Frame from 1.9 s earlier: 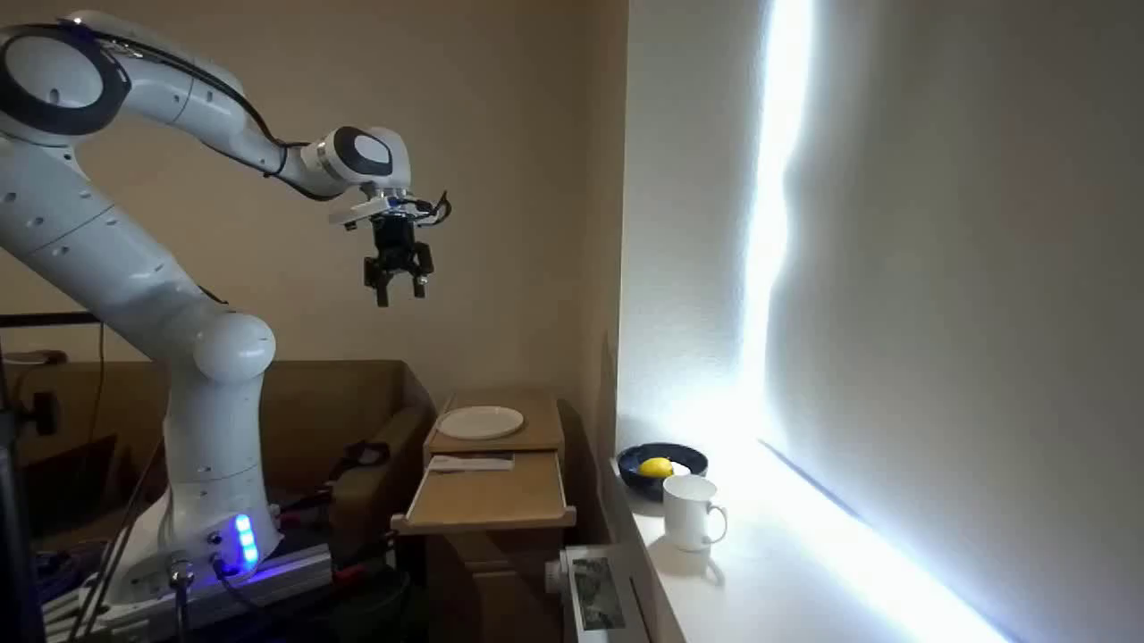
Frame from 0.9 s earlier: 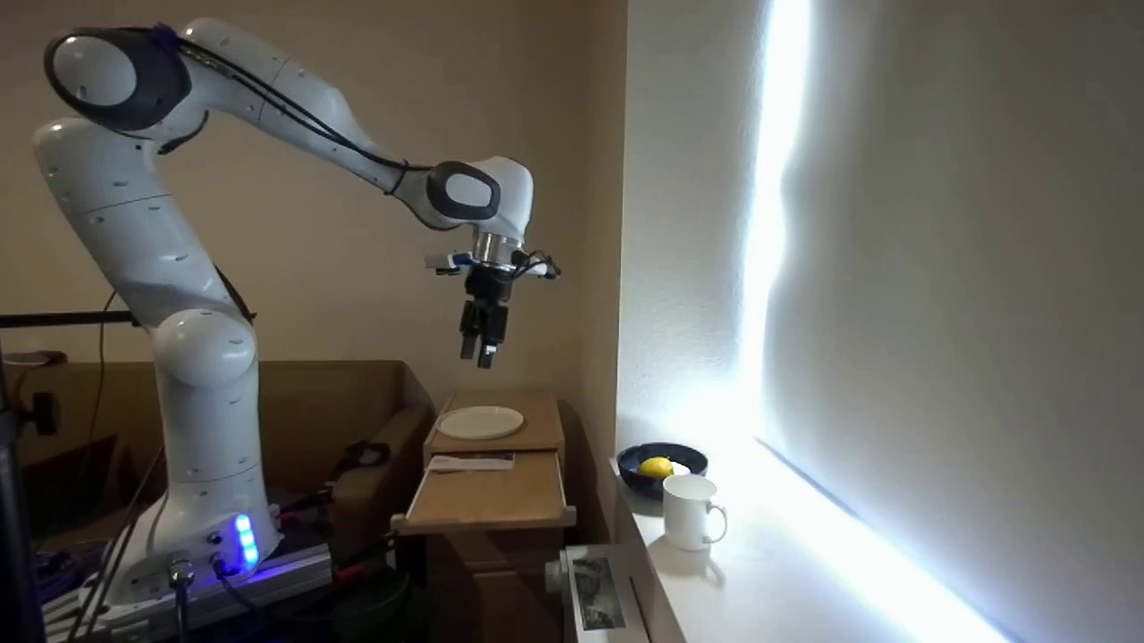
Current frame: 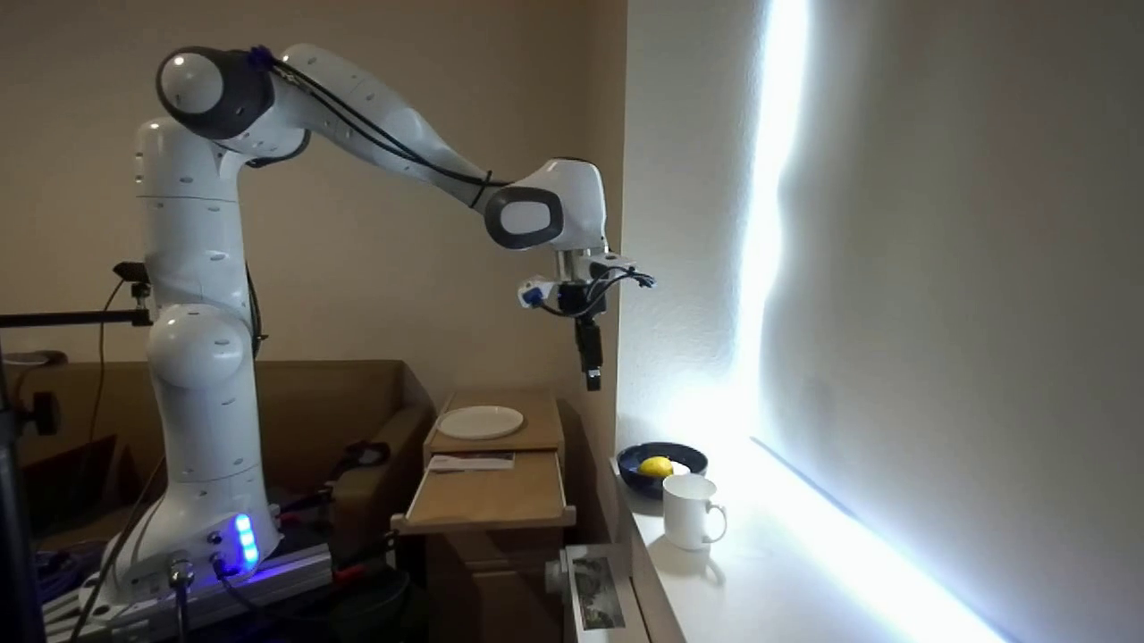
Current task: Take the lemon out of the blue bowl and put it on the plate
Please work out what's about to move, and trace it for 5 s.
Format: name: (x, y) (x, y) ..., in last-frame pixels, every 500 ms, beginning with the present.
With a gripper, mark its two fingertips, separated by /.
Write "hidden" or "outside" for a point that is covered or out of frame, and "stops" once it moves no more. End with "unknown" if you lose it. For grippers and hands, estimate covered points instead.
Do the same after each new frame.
gripper: (594, 387)/(586, 371) (623, 403)/(615, 386) (627, 406)/(621, 389) (629, 429)/(629, 412) (651, 470)/(654, 451) (659, 431)/(658, 413) (646, 422)/(645, 405) (647, 445)/(647, 428) (649, 469)/(651, 450) (654, 469)/(656, 449) (654, 459)/(654, 439)

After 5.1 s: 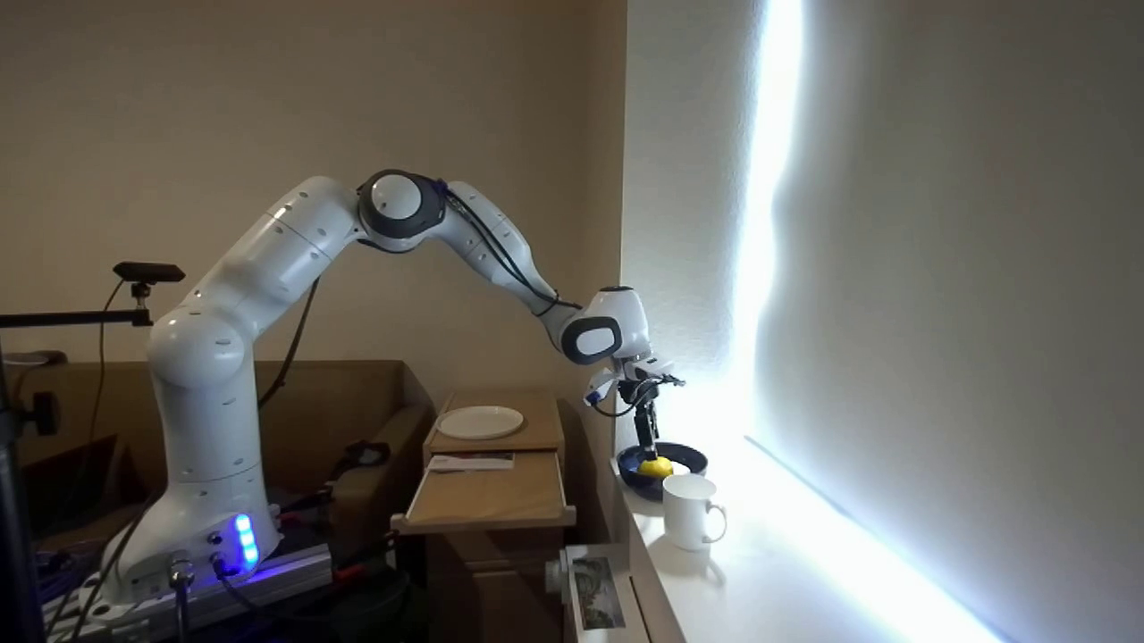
yellow lemon: (656, 468) (656, 468) (656, 468) (658, 468) (664, 465) (646, 443) (613, 412) (579, 380) (527, 367) (480, 362) (469, 369)
gripper: (654, 458)/(654, 439) (655, 461)/(655, 442) (651, 476)/(652, 457) (652, 481)/(653, 467) (654, 480)/(655, 466) (670, 451)/(670, 436) (623, 394)/(616, 380) (574, 377)/(563, 364) (535, 377)/(520, 369) (490, 363)/(472, 359) (470, 373)/(451, 369)

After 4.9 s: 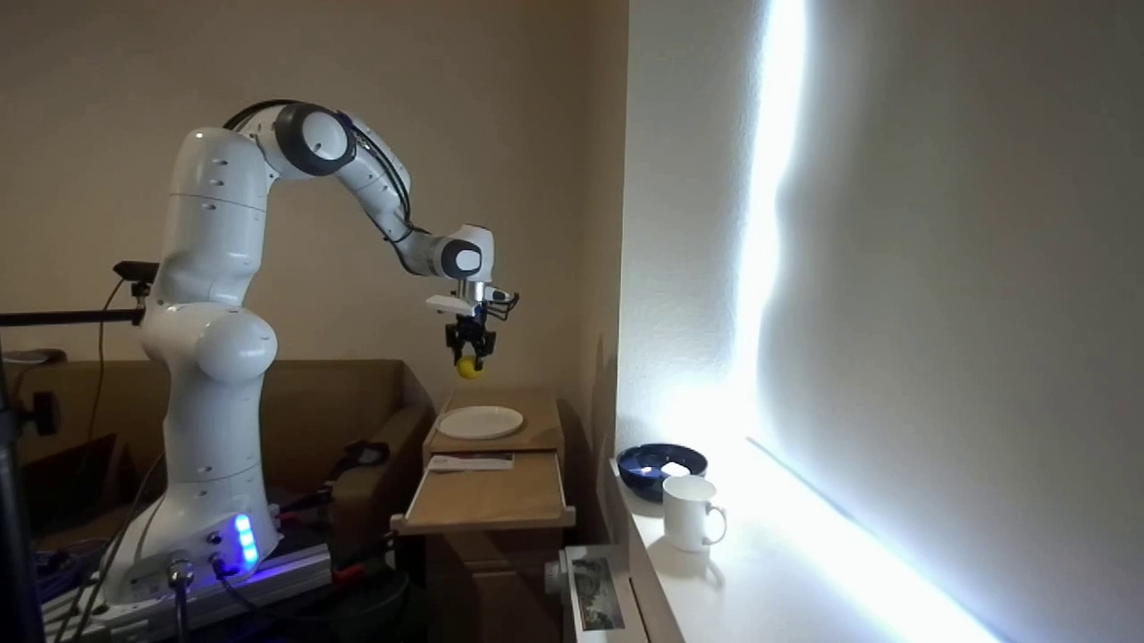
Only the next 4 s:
yellow lemon: (468, 366) (470, 376) (473, 380) (469, 382) (468, 389) (467, 393) (467, 398) (470, 408) (475, 418)
gripper: (478, 370)/(459, 366) (479, 379)/(461, 378) (485, 380)/(466, 379) (480, 384)/(462, 383) (480, 393)/(461, 391) (478, 395)/(459, 395) (477, 402)/(458, 401) (481, 413)/(462, 412) (485, 421)/(466, 420)

